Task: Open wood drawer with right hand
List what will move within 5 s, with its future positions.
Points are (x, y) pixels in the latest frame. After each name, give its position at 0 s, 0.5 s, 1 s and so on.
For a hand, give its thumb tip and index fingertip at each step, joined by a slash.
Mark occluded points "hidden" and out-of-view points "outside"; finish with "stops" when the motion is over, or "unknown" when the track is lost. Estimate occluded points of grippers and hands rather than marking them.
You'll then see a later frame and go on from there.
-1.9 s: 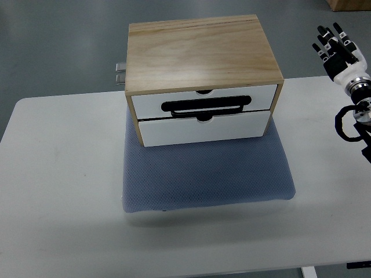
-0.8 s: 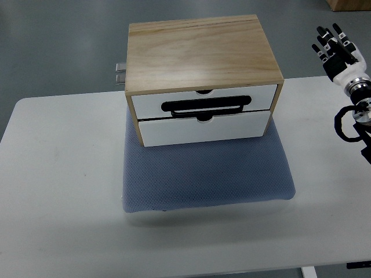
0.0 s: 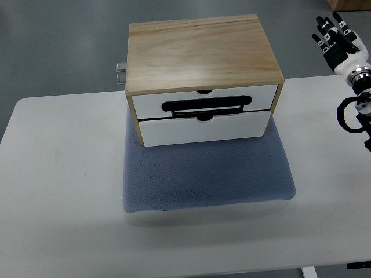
right robot hand: (318, 18)/(334, 13) outside outside (244, 95)/(198, 57) (238, 133)/(191, 101) (236, 137)/(197, 103) (233, 137)/(195, 103) (229, 137)/(194, 103) (225, 138)/(192, 103) (224, 141)/(191, 107) (223, 144)/(190, 112)

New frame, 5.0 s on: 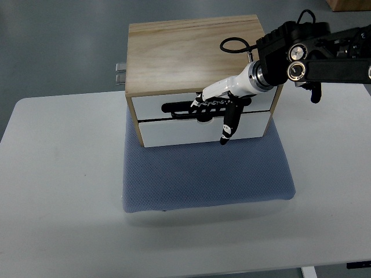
white-fronted wooden drawer with black handle: (205, 102) (206, 107) (207, 112) (206, 118) (208, 123) (207, 124) (206, 123) (205, 120) (204, 121) (203, 124) (208, 121)
right robot hand: (223, 144)/(190, 112) (229, 152)/(192, 123) (235, 161)/(194, 133) (238, 173)/(192, 144) (244, 183)/(194, 155) (243, 185)/(192, 156) (241, 184)/(191, 155) (237, 179)/(189, 151) (236, 180)/(187, 152) (238, 185)/(186, 157) (243, 180)/(194, 154)

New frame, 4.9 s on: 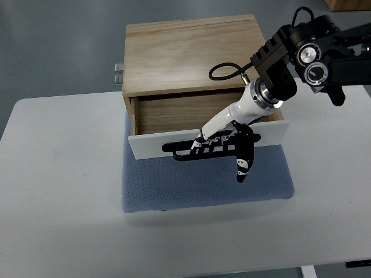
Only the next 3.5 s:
white-fronted wooden drawer with black handle: (206, 122) (214, 119) stops
right robot hand: (240, 181)/(191, 155) (253, 175)/(206, 149) (253, 172)/(206, 147) (254, 166)/(207, 140) (244, 134)/(196, 102) (228, 96)/(180, 56) outside outside

